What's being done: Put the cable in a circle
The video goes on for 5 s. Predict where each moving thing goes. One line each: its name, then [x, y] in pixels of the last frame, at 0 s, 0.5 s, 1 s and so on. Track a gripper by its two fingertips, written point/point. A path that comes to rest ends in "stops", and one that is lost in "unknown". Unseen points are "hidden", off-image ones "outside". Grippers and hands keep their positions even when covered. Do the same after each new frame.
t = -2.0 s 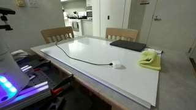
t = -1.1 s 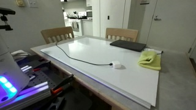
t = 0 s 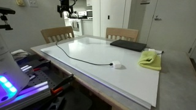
gripper: [70, 18]/[62, 18] [70, 19]/[62, 18] [61, 25]/[53, 24] [62, 33]/[54, 32] [62, 38]/[55, 37] [62, 39]/[54, 38] [61, 39]/[53, 40] [62, 40]/[54, 40] [63, 42]/[55, 42] [62, 42]/[56, 42] [61, 42]/[59, 42]

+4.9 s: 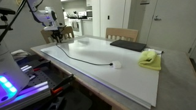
black cable with white charger: [88, 58] [88, 58] [89, 58] [89, 57] [90, 56] [91, 56] [91, 56] stops
gripper: [61, 42]/[58, 42] [61, 42]/[60, 42] [61, 42]/[60, 42] [61, 40]/[61, 40] [69, 36]/[68, 36] [68, 36]/[68, 36] [72, 36]/[72, 36] [75, 37]/[75, 37] [77, 38]/[77, 38] [77, 38]/[77, 38] [82, 39]/[82, 39]

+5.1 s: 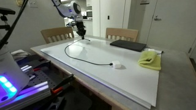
gripper: [83, 39]/[83, 39] [86, 40]/[87, 40] [87, 42]/[88, 42] [88, 43]/[89, 43] [93, 45]/[93, 45] [87, 48]/[88, 48] [87, 47]/[90, 48] [87, 42]/[96, 43] [87, 42]/[97, 43] [89, 44]/[100, 44] [94, 45]/[103, 45]

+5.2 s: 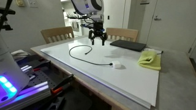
gripper: [94, 45]/[103, 45] [101, 48]/[107, 48] [102, 49]/[106, 49] [109, 52]/[108, 52] [120, 55]/[112, 54] [121, 59]/[112, 56] [124, 60]/[114, 58] [121, 64]/[112, 60] [118, 65]/[111, 58] [118, 64]/[111, 58] [119, 67]/[111, 61]

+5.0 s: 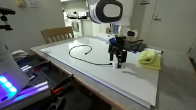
black cable with white charger: [95, 59] [94, 58] [92, 55] [88, 52] [87, 52] [85, 51] [82, 50] stops
gripper: [119, 67]/[111, 61] [117, 68]/[112, 64] [117, 59]/[111, 58] [110, 51]/[105, 51] [110, 51]/[105, 51] [104, 49]/[99, 49] [97, 46]/[93, 47] [94, 45]/[90, 46] [94, 45]/[91, 46] [94, 45]/[91, 46] [91, 44]/[90, 46]

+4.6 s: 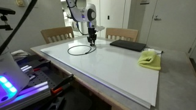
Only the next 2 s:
gripper: [94, 45]/[91, 46] [91, 44]/[89, 45] [87, 43]/[85, 45] [86, 43]/[83, 45] [91, 39]/[86, 42]

